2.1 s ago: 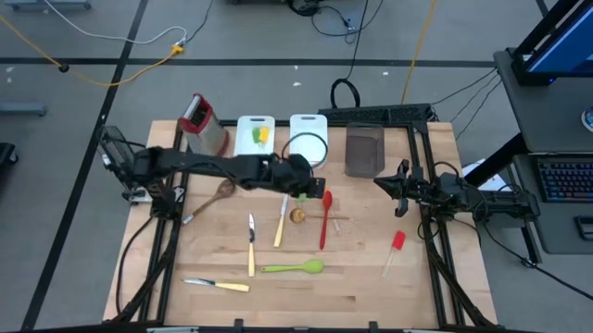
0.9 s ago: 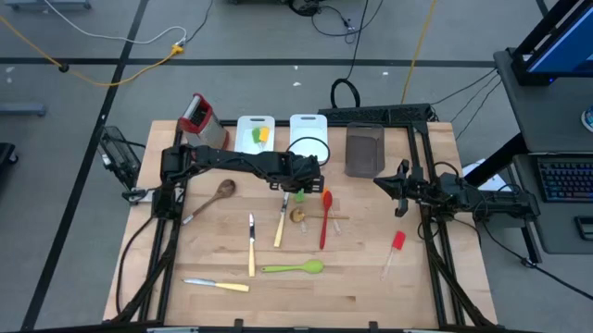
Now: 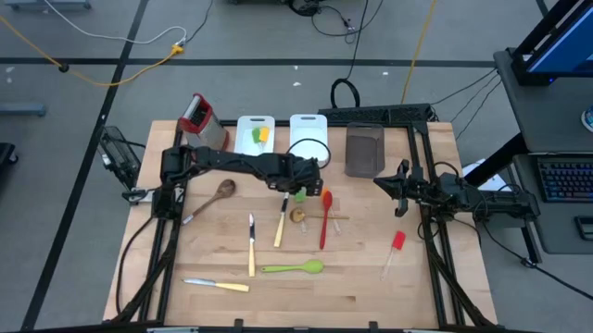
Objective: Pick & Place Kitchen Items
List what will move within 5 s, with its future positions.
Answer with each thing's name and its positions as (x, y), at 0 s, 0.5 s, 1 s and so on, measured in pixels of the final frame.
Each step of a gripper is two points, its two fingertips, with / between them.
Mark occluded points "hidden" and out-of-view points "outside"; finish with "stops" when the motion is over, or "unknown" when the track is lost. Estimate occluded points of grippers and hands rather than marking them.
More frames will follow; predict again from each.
robot's left gripper: (295, 188)/(312, 191) (295, 194)/(312, 195) (293, 193)/(310, 195) (291, 199)/(307, 200) (292, 198)/(297, 198) (296, 197)/(296, 197) (298, 183)/(298, 183) (302, 186)/(302, 186) (305, 180)/(305, 180) (306, 177)/(306, 177) (300, 166)/(300, 166)

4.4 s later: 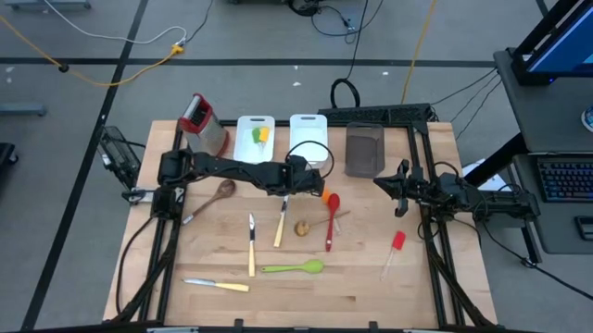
green spatula with clear handle: hidden hidden hidden (259, 132) (259, 138) (259, 142) stops
robot's left gripper: (305, 178)/(305, 178) (302, 170)/(302, 170) (262, 137)/(262, 137) (255, 132)/(255, 132) (257, 135)/(258, 135) (256, 131)/(264, 131) (259, 128)/(269, 128) (276, 145)/(284, 149) (285, 159)/(293, 165) (300, 174)/(306, 180) (300, 192)/(304, 200)

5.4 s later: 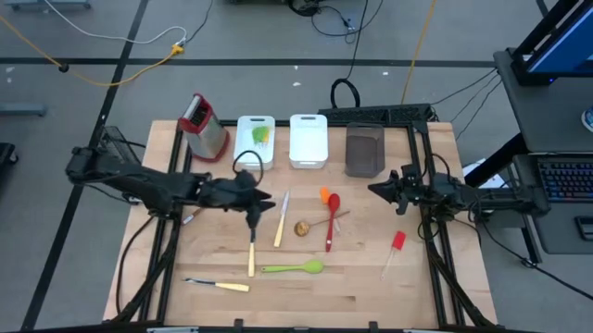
robot's left gripper: (272, 197)/(276, 204) (256, 201)/(258, 208) (255, 199)/(257, 207) (254, 200)/(256, 207) (256, 206)/(256, 215) (254, 216)/(253, 225) stops
robot's right gripper: (367, 188)/(367, 188) (362, 201)/(362, 201) (371, 215)/(371, 215) (388, 236)/(388, 236) (391, 239)/(391, 239) (399, 246)/(392, 239) (405, 252)/(394, 243) stops

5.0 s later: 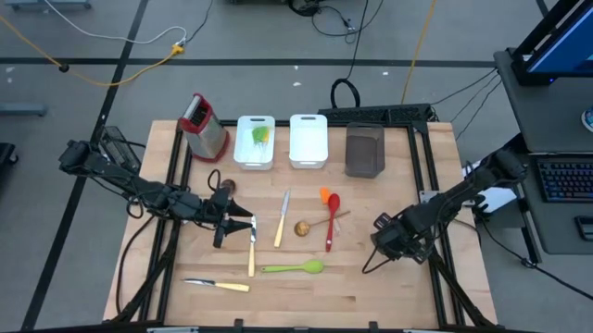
red spatula with clear handle: (393, 253) (393, 253) (393, 253) (393, 252) (387, 248) (362, 228) (337, 209) (301, 193) (294, 191) (293, 194) (293, 196)
robot's left gripper: (254, 217)/(253, 226) (254, 217)/(252, 227) (254, 217)/(252, 227) (254, 217)/(253, 227) (254, 217)/(253, 226) (255, 216)/(253, 225) (254, 210)/(250, 219) (256, 202)/(253, 207) (270, 198)/(267, 200) (292, 199)/(292, 199) (305, 209)/(305, 208)
robot's right gripper: (404, 250)/(393, 240) (402, 245)/(392, 235) (399, 240)/(392, 232) (395, 235)/(394, 233) (393, 235)/(392, 234) (370, 236)/(370, 235) (335, 213)/(335, 212) (303, 184)/(302, 183) (295, 183)/(294, 182) stops

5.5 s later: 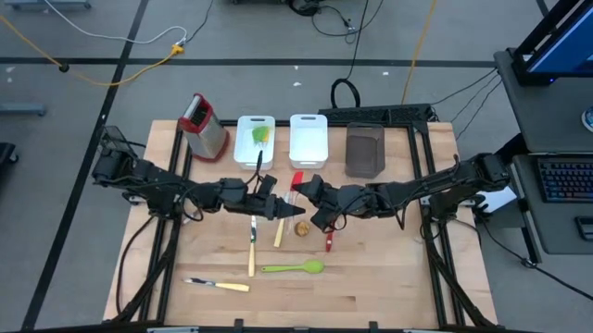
red spatula with clear handle: (293, 198) (292, 198) (291, 196) (289, 188) (281, 172) (269, 151) (260, 135) (256, 131) (252, 136) (251, 141) (249, 145)
robot's left gripper: (305, 210)/(305, 210) (305, 211)/(305, 211) (305, 210)/(305, 210) (303, 201)/(303, 201) (299, 180)/(299, 180) (281, 158)/(281, 158) (268, 144)/(268, 144) (265, 148)/(265, 148) (261, 150)/(261, 150) (260, 148)/(260, 148) (258, 143)/(262, 141)
robot's right gripper: (294, 190)/(294, 189) (294, 190)/(293, 188) (296, 190)/(294, 184) (306, 188)/(304, 181) (331, 191)/(331, 189) (346, 189)/(346, 189) (363, 195)/(363, 195) (364, 192)/(364, 192) stops

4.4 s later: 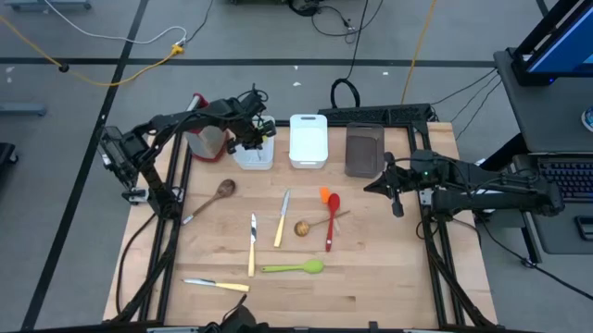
robot's left gripper: (261, 149)/(261, 149) (259, 144)/(262, 142) (259, 142)/(266, 139) (269, 150)/(275, 149) (282, 172)/(289, 174) (288, 192)/(293, 197) (278, 186)/(283, 192) (265, 187)/(269, 193) (253, 192)/(256, 197) stops
robot's right gripper: (364, 190)/(364, 190) (364, 190)/(364, 190) (364, 189)/(364, 189) (369, 183)/(369, 183) (376, 182)/(376, 182) (376, 182)/(376, 182) (360, 186)/(360, 186) (346, 192)/(346, 192) (337, 204)/(337, 204) (340, 195)/(341, 192) (322, 203)/(324, 193)

